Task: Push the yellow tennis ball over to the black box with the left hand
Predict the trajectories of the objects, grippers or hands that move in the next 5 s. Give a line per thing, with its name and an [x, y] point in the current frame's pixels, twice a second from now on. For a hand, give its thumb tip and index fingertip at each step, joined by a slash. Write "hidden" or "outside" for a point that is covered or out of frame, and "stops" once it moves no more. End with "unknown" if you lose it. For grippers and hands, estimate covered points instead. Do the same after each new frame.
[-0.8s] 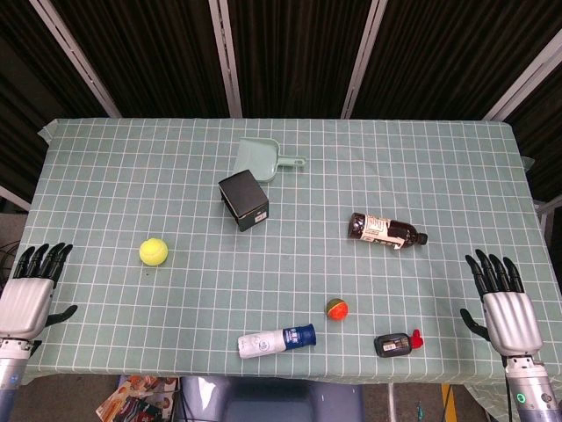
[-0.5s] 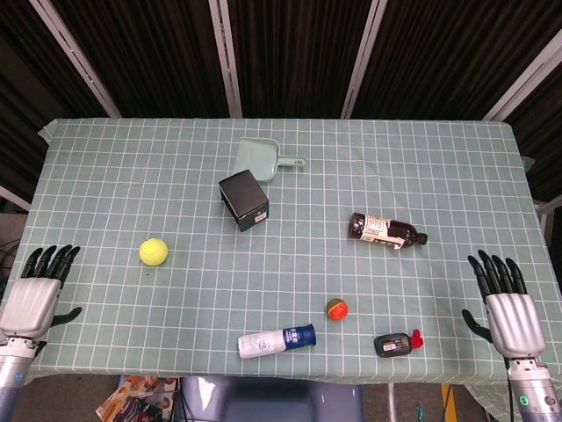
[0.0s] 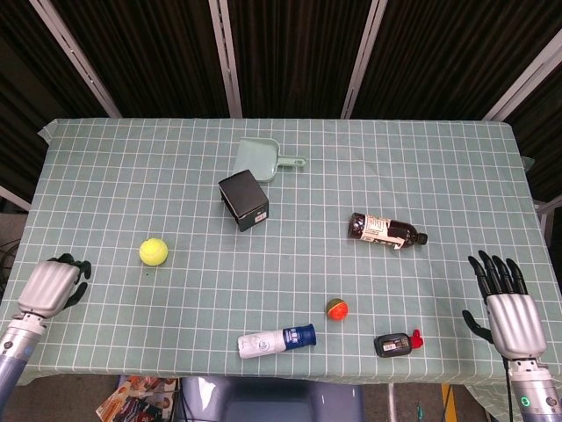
yellow tennis ball: [154, 251] [154, 251] [154, 251] [159, 248] [163, 245] [165, 242] [165, 240] [167, 239] [173, 233] [180, 228] [183, 223]
left hand: [85, 283]/[87, 275] [112, 282]/[114, 278] [126, 280]/[127, 276] [135, 278]/[137, 273] [143, 274]/[146, 269] [146, 271]/[149, 265] [143, 270]/[146, 264] [144, 267]/[146, 262] [152, 261]/[154, 255] [159, 256]/[161, 249] [163, 253]/[166, 245]
right hand: [465, 311]/[470, 257] [467, 312]/[473, 257] [470, 311]/[478, 256] [471, 312]/[479, 256] [473, 312]/[481, 256] [474, 311]/[483, 255] [474, 310]/[483, 255] [474, 309]/[483, 255] [477, 308]/[487, 253] stops

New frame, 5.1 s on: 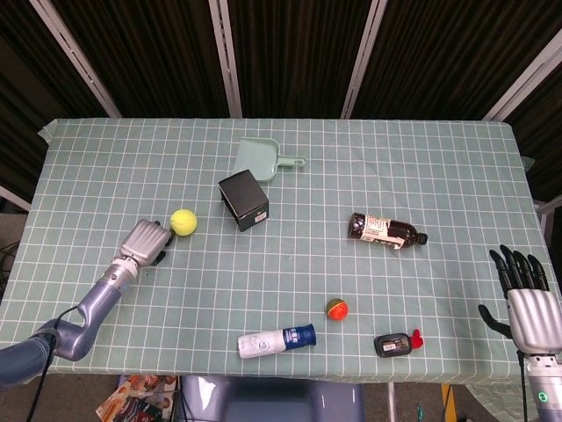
yellow tennis ball: [184, 222] [182, 223] [199, 217] [209, 216] [220, 220] [227, 223] [233, 224] [235, 222] [235, 215] hidden hidden
left hand: [164, 252]/[167, 244] [154, 248]/[157, 240] [170, 244]/[172, 237] [183, 241]/[188, 231] [194, 239]/[201, 226] [200, 245]/[208, 232] [212, 252]/[219, 241] [218, 255]/[227, 241] [222, 253]/[236, 232] [224, 253]/[242, 227] [223, 261]/[243, 231]

